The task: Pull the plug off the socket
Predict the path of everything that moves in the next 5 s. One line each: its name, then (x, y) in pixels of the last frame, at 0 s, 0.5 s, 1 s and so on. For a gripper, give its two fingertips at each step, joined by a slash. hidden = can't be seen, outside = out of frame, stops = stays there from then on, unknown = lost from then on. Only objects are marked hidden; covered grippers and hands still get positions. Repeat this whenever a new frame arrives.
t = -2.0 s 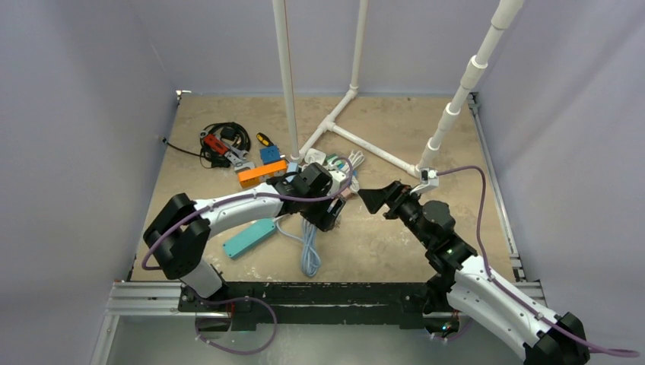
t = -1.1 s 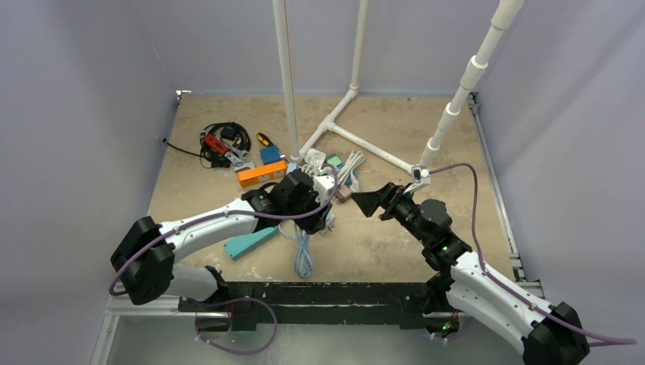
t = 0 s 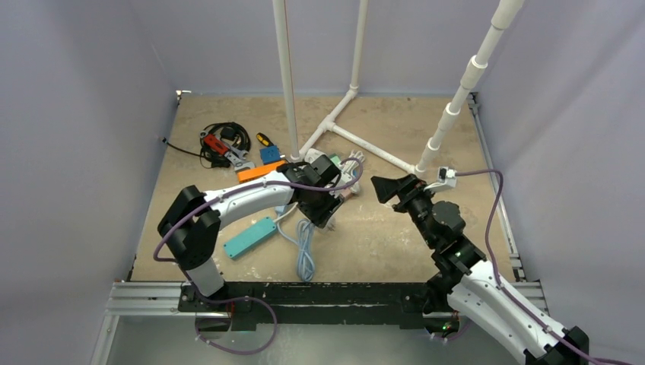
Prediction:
white cube socket adapter: (326, 217) (330, 214) (334, 208) (333, 197) (330, 189) (335, 190) (342, 195) (348, 196) (352, 196) stops
light blue plug: hidden hidden hidden hidden (317, 195) (324, 198) (332, 203) (339, 204) (343, 206) stops
teal power strip: (250, 238) (252, 238) (254, 239) (266, 245) (278, 251) (282, 253) (285, 253) (289, 254) (295, 256) stops
light blue power strip: (285, 189) (286, 189) (287, 190) (291, 194) (296, 196) (298, 197) (298, 198) (300, 199) (303, 201) (304, 202) hidden
light blue cable bundle: (304, 249) (307, 247) (311, 243) (318, 238) (324, 234) (330, 234) (334, 235) (342, 233) (349, 229) (355, 227) (358, 226)
robot's left gripper: (315, 217)/(325, 226) (317, 227)/(319, 228) (322, 219)/(324, 221) (323, 207)/(324, 209) (319, 205)/(321, 207) (327, 208)/(329, 210) (336, 218)/(337, 221) (342, 215)/(343, 217) (337, 213)/(343, 223) (335, 196)/(347, 222) (349, 201)/(356, 213)
robot's right gripper: (374, 177)/(393, 182) (377, 177)/(395, 182) (366, 188)/(384, 186) (345, 194)/(355, 193) (353, 181)/(351, 190) (342, 177)/(340, 191) (330, 182)/(329, 192) (342, 175)/(341, 185) (349, 172)/(348, 179) (349, 172)/(350, 179) (352, 171)/(354, 179)

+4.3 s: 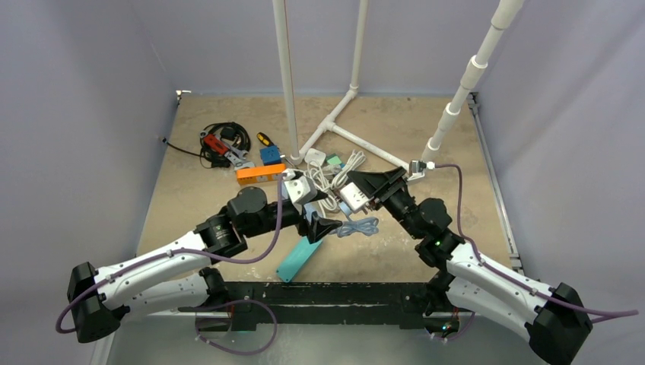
white cube socket adapter: (354, 197) (356, 196) (358, 195) (357, 197) (356, 199) (358, 196) (359, 195) (354, 200) (349, 205) (345, 209) (345, 212)
robot's left gripper: (330, 196)/(342, 222) (344, 197)/(356, 217) (352, 203)/(358, 213) (350, 200)/(356, 209) (348, 205)/(353, 215) (344, 203)/(349, 212) (336, 202)/(337, 205) (340, 206)/(349, 228) (345, 211)/(350, 222) (337, 213)/(341, 224) (336, 214)/(340, 224)
robot's right gripper: (349, 172)/(349, 179) (351, 172)/(353, 180) (354, 171)/(358, 178) (354, 171)/(360, 178) (350, 175)/(357, 181) (351, 175)/(359, 182) (361, 174)/(368, 180) (351, 181)/(357, 184) (345, 184)/(350, 187) (338, 188)/(348, 187) (332, 205)/(339, 200)

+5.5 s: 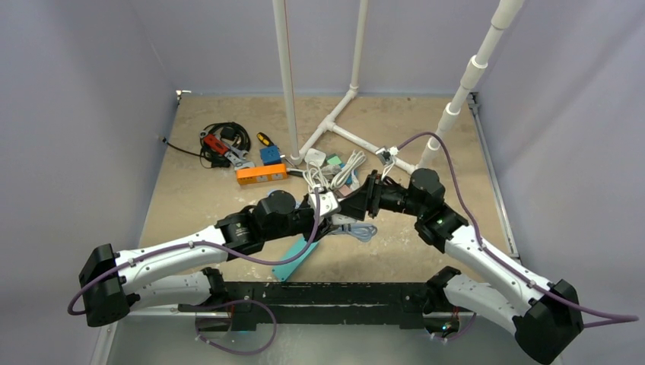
white cube socket adapter: (345, 214) (361, 206) (363, 209) (363, 210) (363, 210) (363, 205) (361, 202) (340, 205) (314, 204) stops
light blue power strip: (298, 210) hidden (292, 216) (292, 216) (292, 216) (290, 215) (287, 215) hidden (270, 206) hidden hidden
light blue cable bundle: (352, 231) (360, 214) (358, 213) (359, 213) (359, 213) (359, 209) (354, 205) stops
robot's left gripper: (332, 213)/(337, 224) (330, 215)/(331, 217) (339, 200)/(348, 225) (348, 204)/(356, 227) (353, 210)/(357, 221) (348, 201)/(354, 211) (329, 198)/(337, 210) (311, 178)/(330, 197) (298, 200)/(319, 216) (307, 190)/(334, 195) (299, 200)/(328, 195)
robot's right gripper: (334, 206)/(339, 200) (351, 198)/(357, 193) (351, 201)/(358, 193) (351, 205)/(356, 197) (351, 202)/(358, 194) (353, 193)/(362, 188) (356, 191)/(364, 184) (333, 195)/(345, 190) (311, 184)/(334, 179) (358, 134)/(385, 136) (368, 140)/(396, 143)

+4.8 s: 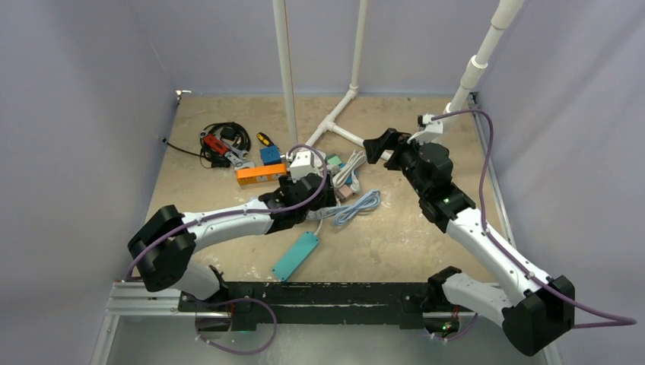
white cube socket adapter: (314, 208) (314, 208) hidden hidden (305, 171) (299, 173) (304, 178) (308, 183) (301, 183) (307, 187) (304, 183)
light blue plug: hidden hidden hidden hidden (309, 183) (303, 185) (307, 188) (311, 194) (302, 193) (309, 197) (306, 193)
teal power strip: (296, 256) (296, 256) (294, 255) (291, 254) (289, 253) stops
light blue cable bundle: (354, 208) (353, 208) (350, 207) (346, 206) (342, 206) (336, 212) (334, 219) (335, 225) (327, 229) stops
robot's left gripper: (303, 194)/(333, 191) (306, 205)/(324, 201) (305, 194)/(323, 192) (299, 166)/(315, 169) (303, 168)/(316, 172) (296, 170)/(309, 173) (301, 173)/(314, 180) stops
robot's right gripper: (366, 141)/(393, 143) (371, 141)/(398, 143) (366, 153)/(392, 145) (323, 184)/(342, 165) (307, 188)/(321, 175) (307, 192)/(308, 191) (311, 193)/(312, 193) (313, 199)/(313, 199) stops

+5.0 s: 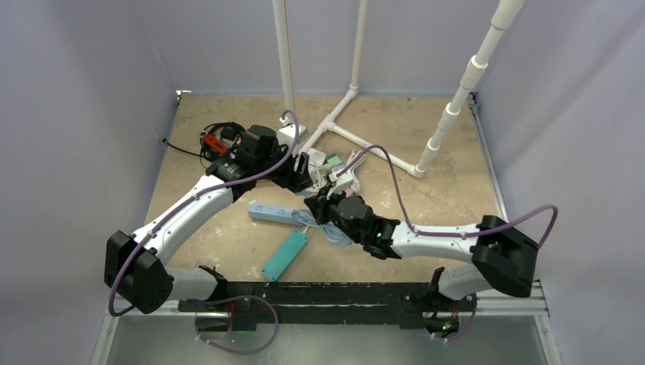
white cube socket adapter: (303, 182) (303, 186) (304, 186) (304, 186) (302, 184) (302, 185) (307, 189) hidden hidden (258, 204) (257, 205)
light blue plug: (305, 193) (304, 195) (305, 195) (305, 195) (303, 194) (303, 194) (312, 204) (324, 215) (336, 186) (337, 216) (337, 216)
teal power strip: (285, 255) (283, 254) (285, 254) (288, 254) (290, 255) (290, 255) (290, 255) (292, 256) (296, 254) stops
light blue power strip: (278, 214) (274, 213) (276, 212) (279, 211) (282, 211) (282, 210) (283, 209) (283, 209) (287, 212) (286, 225) (286, 225)
light blue cable bundle: (326, 228) (329, 229) (330, 230) (331, 231) (329, 230) (330, 230) (335, 234) (336, 240) (352, 222) (361, 244) (361, 244)
robot's left gripper: (299, 174)/(312, 182) (296, 175)/(311, 183) (302, 171)/(316, 179) (294, 175)/(308, 182) (304, 172)/(319, 181) (294, 174)/(308, 181) (302, 174)/(316, 183) (278, 159)/(294, 164) (250, 186)/(268, 189) (246, 198)/(273, 202) (218, 159)/(253, 159)
robot's right gripper: (306, 200)/(307, 199) (307, 200)/(308, 199) (312, 197)/(313, 197) (305, 200)/(305, 200) (316, 199)/(317, 198) (305, 201)/(305, 201) (315, 201)/(316, 200) (317, 218)/(318, 217) (342, 189)/(343, 189) (334, 189)/(359, 190) (373, 153)/(400, 161)

